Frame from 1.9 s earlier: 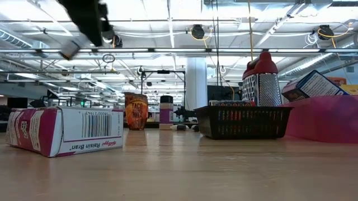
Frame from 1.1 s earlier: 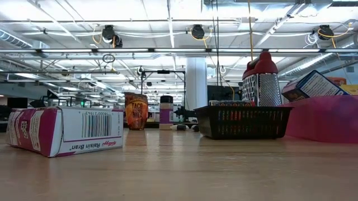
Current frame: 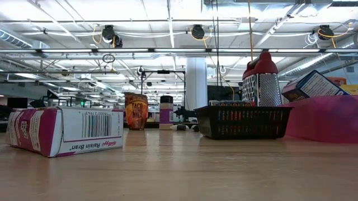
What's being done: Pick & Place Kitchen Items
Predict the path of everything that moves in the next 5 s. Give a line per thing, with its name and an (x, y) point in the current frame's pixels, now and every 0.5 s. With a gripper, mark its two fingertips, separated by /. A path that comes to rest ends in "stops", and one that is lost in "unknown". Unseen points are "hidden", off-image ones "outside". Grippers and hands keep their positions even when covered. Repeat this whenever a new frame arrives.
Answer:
robot's left gripper: outside outside outside outside (131, 60)/(132, 57) (176, 81)/(178, 79) (194, 103)/(200, 100) (203, 111)/(214, 109) (200, 110)/(211, 108) (201, 120)/(213, 119) (202, 120)/(211, 120)

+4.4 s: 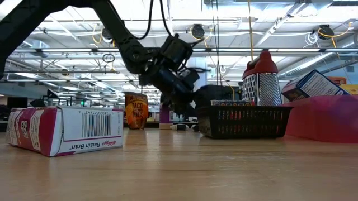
small orange bottle: hidden hidden hidden hidden (182, 112) (145, 81) (98, 55) hidden hidden hidden hidden
robot's left gripper: (201, 115)/(213, 114) (200, 121)/(211, 120) (209, 121)/(211, 121) (211, 121)/(213, 121) (191, 112)/(192, 112) (151, 77)/(152, 76) (60, 27)/(57, 22) outside outside outside outside

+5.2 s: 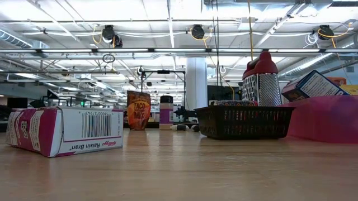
robot's left gripper: outside outside outside (39, 52)/(26, 34) (137, 65)/(139, 60) (164, 93)/(168, 94) (169, 111)/(174, 114) (174, 121)/(176, 125) (177, 119)/(180, 123) (178, 126)/(180, 129) (177, 129)/(177, 129)

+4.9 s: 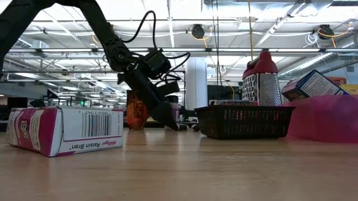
small white bottle with black cap: (179, 127) (180, 127) (137, 113) (94, 98) (50, 87) hidden hidden hidden hidden hidden hidden
robot's left gripper: (177, 129)/(177, 130) (179, 129)/(179, 129) (161, 116)/(161, 116) (108, 99)/(107, 99) (18, 81)/(15, 78) outside outside outside outside outside (44, 85)/(43, 78)

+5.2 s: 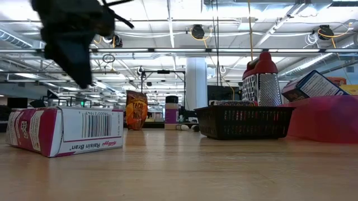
orange taco mix pouch: (136, 110) (136, 110) (136, 111) (137, 110) (137, 110) (137, 111) (137, 111) (138, 109) (148, 82) (176, 66) (204, 51)
robot's left gripper: (84, 88)/(88, 84) (114, 93)/(122, 93) (131, 94)/(137, 94) (140, 93)/(146, 91) (142, 86)/(148, 86) (135, 93)/(141, 93) (136, 103)/(138, 103) (138, 101)/(138, 101) (146, 70)/(146, 70) (172, 27)/(172, 27) (196, 32)/(196, 32)

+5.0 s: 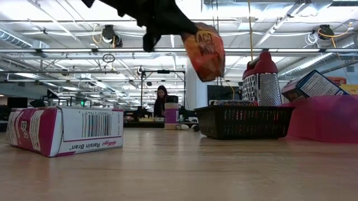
orange taco mix pouch: (204, 51) (227, 72) (236, 77) (228, 85) (224, 93) (227, 96) stops
robot's left gripper: (196, 32)/(196, 32) (222, 48)/(222, 48) (231, 64)/(231, 64) (220, 74)/(220, 74) (221, 74)/(221, 74) (221, 74)/(223, 72) (196, 46)/(203, 43) (168, 71)/(180, 71) (165, 83)/(178, 83) (169, 92)/(181, 92) (169, 94)/(181, 93)

